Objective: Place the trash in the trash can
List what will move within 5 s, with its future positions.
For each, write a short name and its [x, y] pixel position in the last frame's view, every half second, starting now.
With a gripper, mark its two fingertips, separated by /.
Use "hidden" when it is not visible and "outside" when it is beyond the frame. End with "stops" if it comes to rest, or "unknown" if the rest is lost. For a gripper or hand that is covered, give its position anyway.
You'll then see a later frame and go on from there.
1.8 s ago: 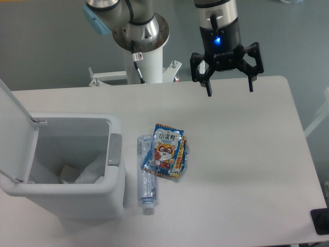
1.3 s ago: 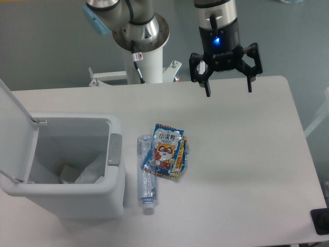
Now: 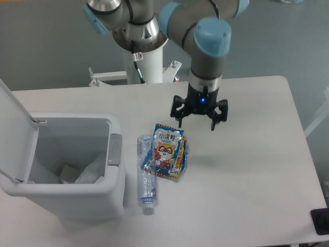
blue cartoon snack wrapper: [168, 152] [168, 152] [168, 152] [168, 152] [168, 152] [168, 152] [171, 153] [177, 154] [202, 155] [225, 153] [179, 150]
clear plastic bottle: [147, 172] [147, 172] [147, 172] [147, 172] [147, 172] [147, 172] [148, 172] [149, 170] [155, 173] stops
gripper: [210, 128]/[180, 126] [201, 136]/[174, 133] [199, 138]/[173, 134] [192, 139]/[167, 135] [187, 139]/[162, 135] [184, 139]/[164, 136] [179, 137]/[173, 137] [182, 133]/[182, 133] [204, 130]/[204, 130] [226, 130]/[226, 130] [179, 128]/[179, 128]

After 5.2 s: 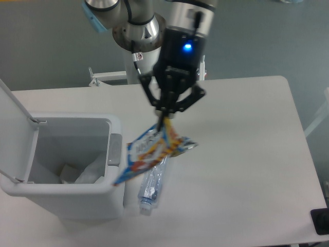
blue cartoon snack wrapper: [152, 149] [82, 157] [64, 156] [55, 147] [50, 140] [84, 164] [83, 171] stops
gripper: [158, 131]/[158, 131] [106, 137]/[106, 137] [86, 139]/[86, 139] [102, 140]/[66, 121] [111, 138]/[73, 120] [120, 137]/[82, 120] [117, 137]/[78, 120] [130, 140]/[88, 126] [183, 139]/[144, 133] [199, 139]/[163, 136] [191, 131]/[160, 126]

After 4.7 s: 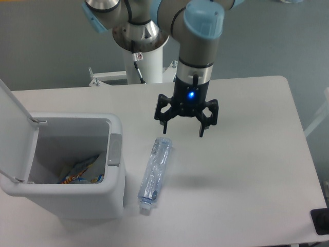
gripper: [200, 135]/[167, 131] [184, 134]/[156, 126] [172, 142]/[146, 133] [171, 148]/[146, 140] [176, 149]/[151, 141] [176, 151]/[151, 144] [177, 150]/[153, 143] [175, 151]/[154, 144] [174, 150]/[155, 144] [171, 150]/[158, 146] [171, 150]/[158, 146]

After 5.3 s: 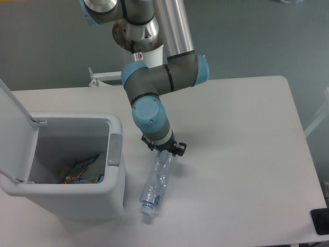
blue cartoon snack wrapper: [82, 173] [82, 173] [82, 173] [82, 173] [82, 173] [82, 173] [82, 173] [82, 173] [82, 173] [80, 174] [73, 177]
clear plastic bottle: [158, 178] [170, 185] [184, 198] [194, 208] [219, 218] [210, 200] [127, 181] [63, 168] [49, 167] [66, 157] [73, 157]
gripper: [175, 154]/[162, 149] [185, 157]/[171, 153] [198, 171]/[183, 168] [206, 181]/[191, 178] [223, 195]/[204, 194] [212, 177]/[190, 177] [149, 165]/[127, 162] [92, 154]/[72, 148] [80, 154]/[60, 147] [91, 151]/[54, 138] [124, 136]/[83, 127]

